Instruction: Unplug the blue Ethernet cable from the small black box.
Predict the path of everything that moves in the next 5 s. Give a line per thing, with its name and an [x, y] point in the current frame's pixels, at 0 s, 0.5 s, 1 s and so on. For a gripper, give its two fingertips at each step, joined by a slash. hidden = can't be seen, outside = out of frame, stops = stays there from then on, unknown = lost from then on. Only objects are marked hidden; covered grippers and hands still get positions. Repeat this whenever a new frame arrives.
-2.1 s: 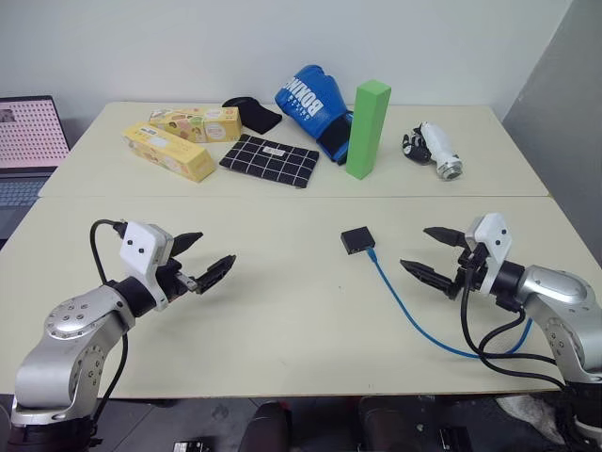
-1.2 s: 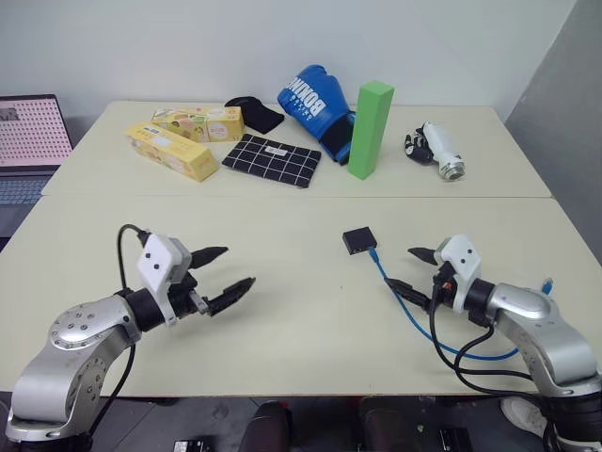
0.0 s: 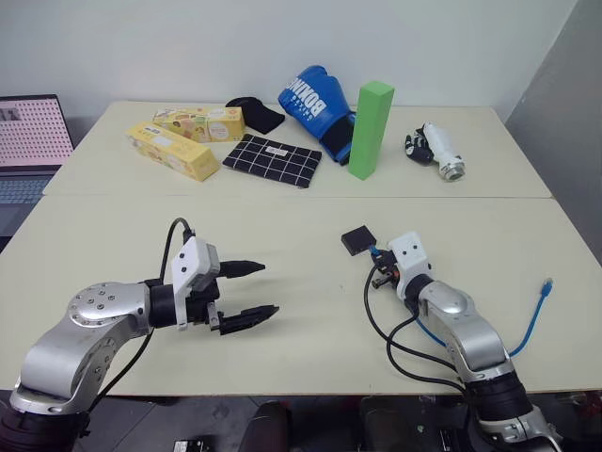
small black box: [358, 240] [325, 229] [303, 248] [292, 264] [284, 274] [291, 273] [298, 272] [297, 280] [298, 282] [297, 287] [299, 293]
blue Ethernet cable: [452, 349] [444, 318] [439, 308] [436, 304] [434, 301] [438, 298] [443, 296] [443, 303] [444, 305] [442, 310] [444, 312]
left gripper: [266, 266]/[279, 307] [262, 263]/[280, 285] [274, 262]/[289, 279] [285, 265]/[293, 279] [289, 268]/[295, 280] [297, 268]/[301, 280] [305, 268]/[308, 281] [303, 276]/[306, 289] [304, 278]/[307, 291] [303, 282]/[306, 295] [305, 290]/[308, 303]
right gripper: [377, 250]/[372, 255] [349, 229]/[345, 235] [327, 238]/[325, 246] [315, 248]/[315, 257] [309, 255]/[310, 270] [318, 256]/[315, 284] [328, 257]/[320, 298] [319, 257]/[312, 293] [317, 264]/[314, 287] [322, 275]/[319, 286] [321, 278]/[319, 294]

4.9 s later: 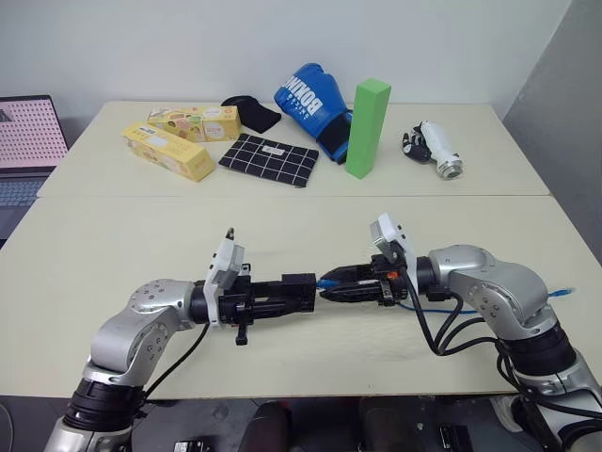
small black box: [299, 293] [300, 296] [301, 298] [302, 300] [303, 304] [302, 305] [297, 299] [297, 297] [298, 297] [298, 301] [299, 303]
left gripper: [305, 289]/[308, 302] [306, 292]/[309, 305] [307, 294]/[310, 308] [308, 297]/[310, 310] [308, 300]/[311, 313] [308, 301]/[310, 314] [304, 295]/[306, 308] [303, 293]/[306, 305] [304, 294]/[307, 306] [305, 298]/[307, 311] [305, 299]/[307, 312]
right gripper: [321, 278]/[319, 294] [322, 281]/[320, 295] [323, 285]/[322, 296] [324, 287]/[323, 297] [325, 291]/[324, 300] [327, 288]/[326, 301] [327, 272]/[324, 293] [321, 274]/[318, 297] [319, 282]/[317, 297] [323, 289]/[319, 301] [321, 289]/[318, 303]

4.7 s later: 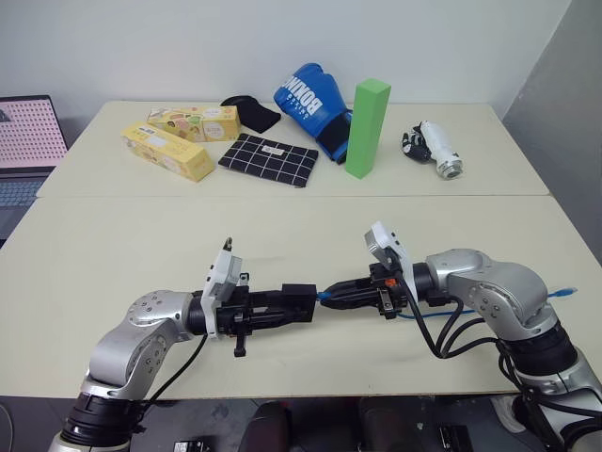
small black box: [298, 303] [299, 303] [301, 301] [302, 296] [302, 296] [301, 300] [291, 296] [278, 287] [236, 250] [193, 220] [182, 238]
blue Ethernet cable: [446, 314] [446, 312] [447, 312] [448, 312] [448, 312] [447, 313] [451, 318] [465, 313] stops
left gripper: [305, 299]/[307, 313] [305, 299]/[308, 311] [306, 297]/[309, 309] [307, 293]/[311, 305] [307, 292]/[311, 304] [306, 296]/[310, 308] [296, 293]/[299, 305] [282, 282]/[287, 295] [236, 247]/[245, 257] [188, 216]/[204, 223] [175, 234]/[199, 238]
right gripper: [324, 291]/[320, 302] [320, 288]/[317, 303] [318, 285]/[316, 303] [320, 281]/[317, 299] [321, 281]/[318, 297] [320, 286]/[319, 296] [331, 287]/[330, 294] [360, 240]/[359, 246] [348, 219]/[341, 241] [327, 211]/[314, 249] [316, 216]/[303, 254]

